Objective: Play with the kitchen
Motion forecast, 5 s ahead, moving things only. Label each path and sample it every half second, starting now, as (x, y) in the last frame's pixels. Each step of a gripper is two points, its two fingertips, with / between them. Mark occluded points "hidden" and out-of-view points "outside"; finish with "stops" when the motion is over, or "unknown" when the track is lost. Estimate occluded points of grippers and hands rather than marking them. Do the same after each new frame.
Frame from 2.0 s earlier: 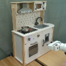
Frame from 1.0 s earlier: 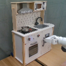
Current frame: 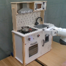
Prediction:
gripper: (43, 29)/(47, 28) (43, 25)/(47, 23) (43, 20)/(47, 19) (42, 16)/(46, 16) (41, 14)/(45, 13) (39, 12)/(43, 11) (38, 10)/(42, 10) (37, 9)/(41, 9) (36, 8)/(40, 8) (35, 8)/(39, 8) (34, 9)/(38, 9)

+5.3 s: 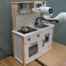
white toy microwave door: (40, 6) (40, 6) (40, 6) (40, 6) (41, 6) (41, 6) (42, 6) (42, 6) (42, 6) (42, 6) (42, 6)
gripper: (33, 9)/(37, 8) (32, 8)/(36, 8) (34, 8)/(38, 8) (35, 8)/(37, 8) (37, 8)/(37, 8) (38, 8)/(38, 8) (40, 8)/(40, 8) (41, 8)/(41, 8) (40, 8)/(43, 8) (40, 7)/(44, 6) (40, 5)/(42, 5)

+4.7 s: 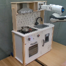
gripper: (41, 6)/(44, 6) (39, 4)/(42, 5) (38, 2)/(40, 3) (36, 1)/(38, 2) outside/(37, 1) outside/(36, 0) outside/(36, 0) outside/(36, 1) outside/(35, 2) outside/(35, 4) outside/(35, 5)

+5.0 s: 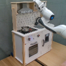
gripper: outside/(35, 5) (35, 0)/(35, 5) (34, 0)/(35, 6) (34, 0)/(34, 6) (33, 1)/(33, 7) (32, 1)/(32, 7) (32, 1)/(31, 8) (33, 1)/(32, 8) (34, 2)/(34, 8) (35, 4)/(35, 7) (35, 6)/(35, 6)

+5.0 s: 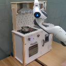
white toy microwave door: (42, 6) (42, 6) (42, 6) (42, 6) (44, 6) (45, 6) (47, 6) (47, 6) stops
gripper: (35, 6)/(35, 6) (37, 7)/(37, 7) (36, 7)/(36, 7) (39, 6)/(39, 6) (42, 6)/(42, 6) (44, 7)/(44, 7) (46, 8)/(46, 8) (47, 8)/(47, 8) (46, 7)/(46, 7) (46, 4)/(45, 10) (42, 6)/(41, 12)

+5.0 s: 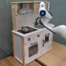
gripper: (42, 6)/(41, 12) (38, 6)/(38, 13) (38, 6)/(39, 12) (37, 7)/(39, 13) (36, 9)/(39, 14) (34, 12)/(38, 16) (34, 16)/(38, 19) (34, 19)/(39, 22) (34, 22)/(39, 24) (33, 25)/(38, 26) (32, 28)/(37, 28)

